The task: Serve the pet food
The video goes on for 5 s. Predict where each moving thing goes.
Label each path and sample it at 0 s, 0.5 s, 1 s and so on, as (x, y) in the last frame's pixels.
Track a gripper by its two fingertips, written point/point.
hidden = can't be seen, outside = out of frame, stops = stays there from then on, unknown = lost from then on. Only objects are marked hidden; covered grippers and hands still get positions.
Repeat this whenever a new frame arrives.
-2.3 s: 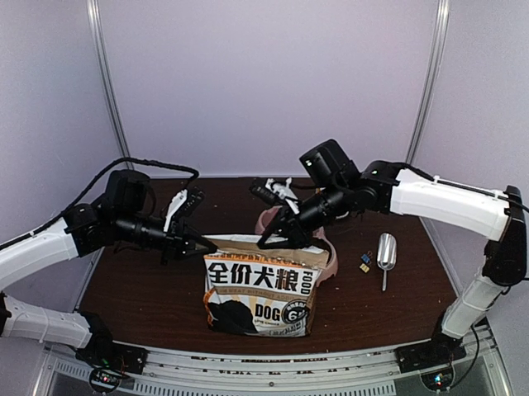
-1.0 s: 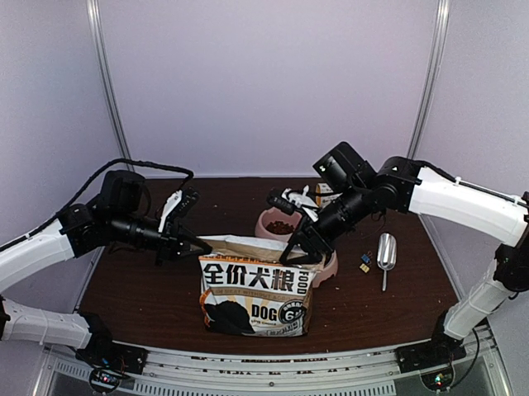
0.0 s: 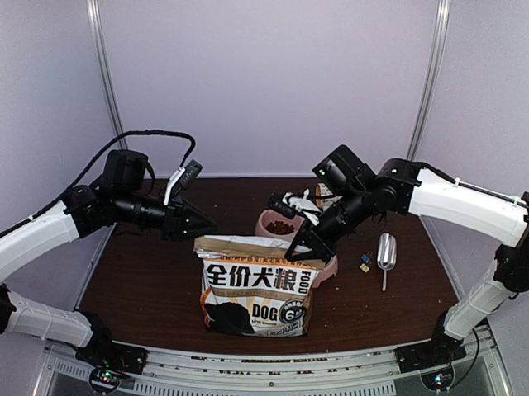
robot's left gripper: (213, 223)/(216, 229) (214, 235)/(215, 242) (215, 244)/(215, 244) (213, 243)/(213, 244) (209, 242)/(209, 243) (208, 241)/(209, 244) (182, 204)/(192, 228) (177, 199)/(190, 222) stops
robot's right gripper: (289, 256)/(289, 256) (289, 257)/(289, 256) (289, 256)/(290, 256) (309, 254)/(309, 254) (323, 248)/(333, 236) (355, 243)/(369, 243) (360, 255)/(373, 255) (364, 259)/(376, 259) (364, 262)/(372, 262) (364, 264)/(370, 264) (362, 262)/(362, 262)

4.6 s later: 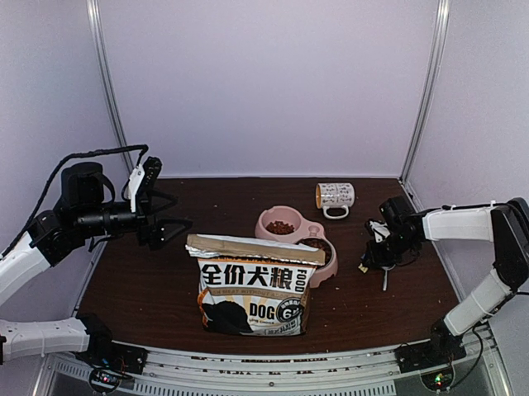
yellow binder clip: (364, 267) (359, 266) (349, 233) (310, 207) (277, 205) (271, 210) (268, 215) stops
robot's left gripper: (178, 200)/(191, 223) (178, 200)/(191, 223) (174, 172)/(191, 189) (235, 185)/(249, 205) (255, 202)/(260, 218) (264, 214)/(265, 218) (264, 213)/(266, 221) (266, 214)/(268, 224) (267, 220)/(267, 222) (267, 217)/(268, 218) (265, 224)/(265, 226)
robot's right gripper: (364, 264)/(368, 264) (360, 262)/(361, 262) (358, 235)/(359, 235) (321, 197)/(321, 197) (285, 205)/(285, 205) (273, 215)/(273, 215) (274, 215)/(274, 215) (274, 215)/(274, 215) (275, 213)/(275, 213) (277, 222)/(279, 208) (280, 211)/(282, 197)

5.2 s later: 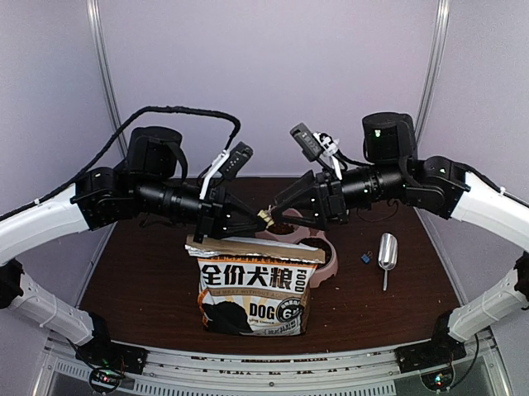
yellow binder clip: (267, 216) (265, 217) (264, 220) (264, 222) (265, 224) (266, 224) (266, 224) (257, 224) (242, 236) stops
robot's left gripper: (265, 225)/(265, 226) (264, 228)/(264, 229) (263, 230)/(263, 232) (263, 231)/(263, 233) (262, 221)/(264, 241) (206, 186)/(216, 212) (213, 230)/(220, 247) (216, 246)/(217, 250) stops
robot's right gripper: (274, 214)/(276, 201) (269, 225)/(270, 216) (269, 225)/(269, 217) (269, 224)/(269, 218) (268, 221)/(269, 217) (269, 217)/(270, 213) (272, 221)/(273, 218) (259, 219)/(261, 216) (241, 232)/(243, 229) stops

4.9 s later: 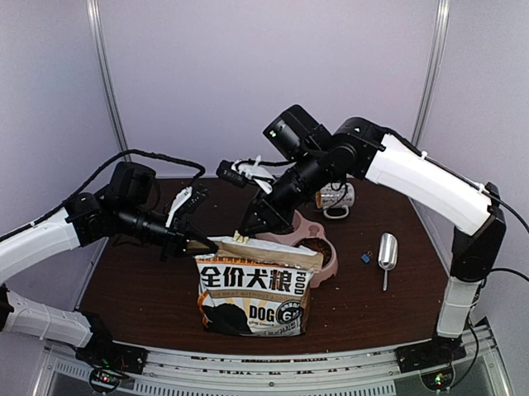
yellow binder clip: (241, 236) (232, 237) (225, 236) (238, 214) (247, 171) (241, 201) (233, 215) (221, 229) (220, 234) (218, 239) (217, 242)
robot's left gripper: (216, 249)/(216, 250) (216, 249)/(216, 250) (216, 250)/(216, 251) (190, 207)/(193, 235) (188, 192)/(193, 213) (198, 214)/(204, 233) (198, 236)/(201, 249) (204, 249)/(204, 250) stops
robot's right gripper: (242, 232)/(244, 229) (233, 233)/(235, 229) (225, 232)/(227, 230) (243, 200)/(245, 199) (256, 161)/(255, 164) (249, 180)/(250, 180) (239, 212)/(241, 210) (223, 225)/(225, 222) (221, 228)/(223, 225) (219, 233)/(221, 230) (218, 238)/(219, 235)

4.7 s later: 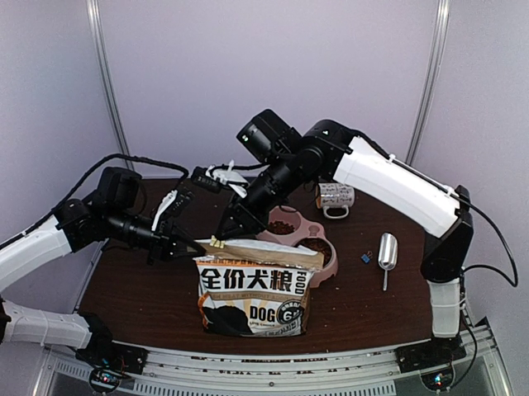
dog food bag: (255, 286) (254, 286) (254, 287) (254, 287) (254, 287) (254, 286) (253, 286) (252, 285) (247, 284) (241, 282) (235, 278)
yellow binder clip: (217, 241) (217, 242) (215, 244) (214, 245) (216, 243) (214, 240) (213, 239) (212, 238) (209, 236) (204, 233) (198, 227)
robot's left gripper: (204, 252)/(204, 252) (204, 252)/(204, 252) (201, 239)/(201, 247) (197, 244)/(201, 253) (204, 249)/(204, 249) (202, 247)/(202, 248) (200, 246)/(200, 247) (199, 246)/(199, 246) (193, 243)/(193, 243) (188, 239)/(188, 240) (183, 233)/(183, 233)
robot's right gripper: (219, 237)/(220, 234) (219, 239)/(220, 235) (215, 242)/(216, 238) (215, 242)/(216, 238) (216, 240)/(217, 236) (212, 249)/(217, 237) (223, 229)/(234, 210) (237, 249)/(247, 228) (241, 254)/(245, 246) (252, 255)/(254, 250) (273, 249)/(274, 247)

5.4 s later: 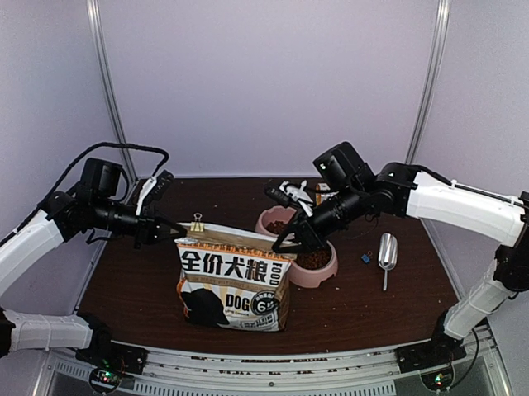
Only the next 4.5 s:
blue binder clip: (366, 257) (366, 257) (366, 257) (366, 257) (366, 257) (366, 257) (364, 257) (361, 256) (353, 247) (326, 221)
robot's left gripper: (184, 230)/(184, 231) (175, 195)/(182, 207) (125, 168)/(150, 181) (120, 170)/(146, 182) (123, 171)/(149, 184) (125, 171)/(150, 184) (125, 171)/(150, 185) (125, 171)/(150, 184) (136, 174)/(155, 183) (201, 181)/(214, 198)
robot's right gripper: (275, 248)/(278, 244) (298, 236)/(309, 224) (356, 239)/(373, 238) (355, 238)/(371, 237) (360, 247)/(373, 246) (362, 252)/(373, 251) (364, 254)/(371, 253) (365, 254)/(365, 254) (362, 240)/(362, 240) (341, 217)/(341, 217)

